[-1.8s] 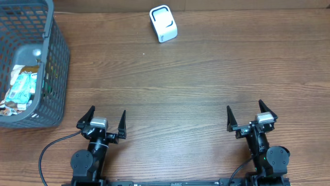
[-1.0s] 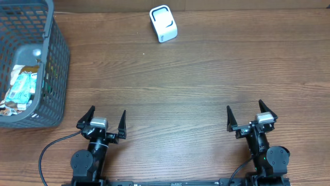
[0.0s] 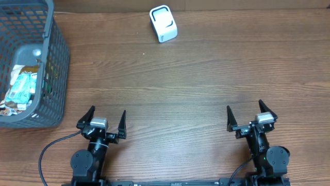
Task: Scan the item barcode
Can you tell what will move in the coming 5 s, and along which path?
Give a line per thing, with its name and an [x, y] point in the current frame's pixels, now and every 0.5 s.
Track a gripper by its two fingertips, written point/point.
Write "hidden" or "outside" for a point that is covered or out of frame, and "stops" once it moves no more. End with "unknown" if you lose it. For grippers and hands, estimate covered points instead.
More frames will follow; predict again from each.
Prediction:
robot's left gripper: [95, 107]/[122, 111] [95, 107]/[122, 111] [95, 107]/[122, 111] [95, 107]/[122, 111] [95, 107]/[122, 111] [95, 107]/[122, 111] [95, 107]/[122, 111] [94, 107]/[121, 110] [66, 106]/[99, 103] [60, 73]/[96, 69] [65, 53]/[99, 49]

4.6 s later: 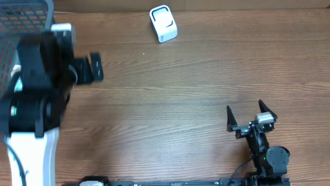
robot's left gripper: [61, 60]/[97, 57] [59, 51]/[93, 47] outside/[11, 48] outside/[7, 68] [9, 83]/[26, 76] [31, 79]/[49, 74] [32, 80]/[49, 75] [26, 86]/[49, 79] [29, 88]/[53, 80] [38, 94]/[58, 88] [41, 92]/[54, 87]

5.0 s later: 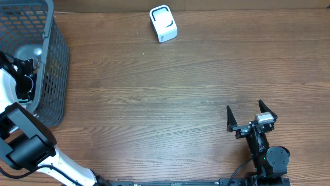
small jar with green lid: hidden hidden hidden [21, 61] [41, 58] [60, 56] [68, 58] [62, 59] [59, 60] [89, 57] [143, 57]
robot's left gripper: [41, 92]/[54, 87] [29, 84]/[43, 79] [0, 67]/[16, 59] [16, 54]/[33, 47] [29, 34]/[49, 30] [53, 39]/[71, 36] [58, 54]/[76, 52] [52, 55]/[70, 53] [49, 55]/[67, 54] [69, 54]/[86, 49] [134, 53]/[151, 50]

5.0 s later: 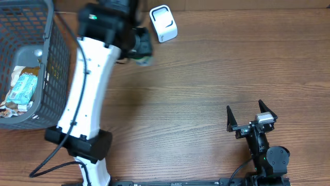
small jar with green lid: [143, 57] [176, 67] [185, 74] [199, 79] [203, 84] [204, 86] [204, 85] [204, 86] stops
robot's left gripper: [134, 53]/[151, 50] [167, 63]/[183, 62] [177, 73]/[192, 72] [193, 76]/[207, 75] [196, 84]/[210, 83] [197, 84]/[211, 83] [198, 85]/[211, 83] [198, 84]/[212, 83] [195, 88]/[208, 87] [191, 88]/[213, 87] [189, 75]/[211, 75]

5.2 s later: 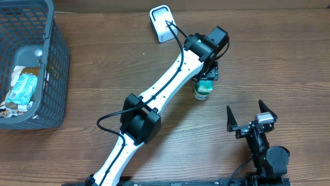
small teal and white packet: [205, 84] [205, 85] [202, 86] [203, 84] [186, 82] [173, 88] [167, 98] stops
robot's left gripper: [189, 77]/[209, 77] [193, 79]/[213, 81] [196, 81]/[207, 83] [200, 80]/[204, 81] [183, 79]/[186, 80] [170, 85]/[174, 85] [161, 96]/[171, 97] [155, 95]/[170, 95] [159, 95]/[172, 96] [157, 95]/[168, 95] [159, 99]/[168, 99]

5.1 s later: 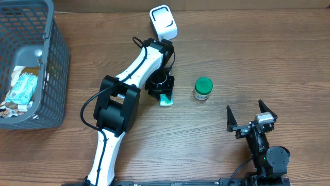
small teal and white packet: [166, 96] [166, 96] [166, 96] [166, 96] [166, 96] [165, 96] [158, 97] hidden [155, 100] hidden hidden
robot's left gripper: [160, 99]/[169, 99] [157, 84]/[169, 84] [151, 66]/[158, 66] [157, 94]/[163, 93] [158, 98]/[165, 97] [163, 97]/[164, 97] [153, 92]/[153, 92] [154, 94]/[154, 94] [152, 100]/[153, 100] [152, 102]/[160, 105] [153, 96]/[169, 101]

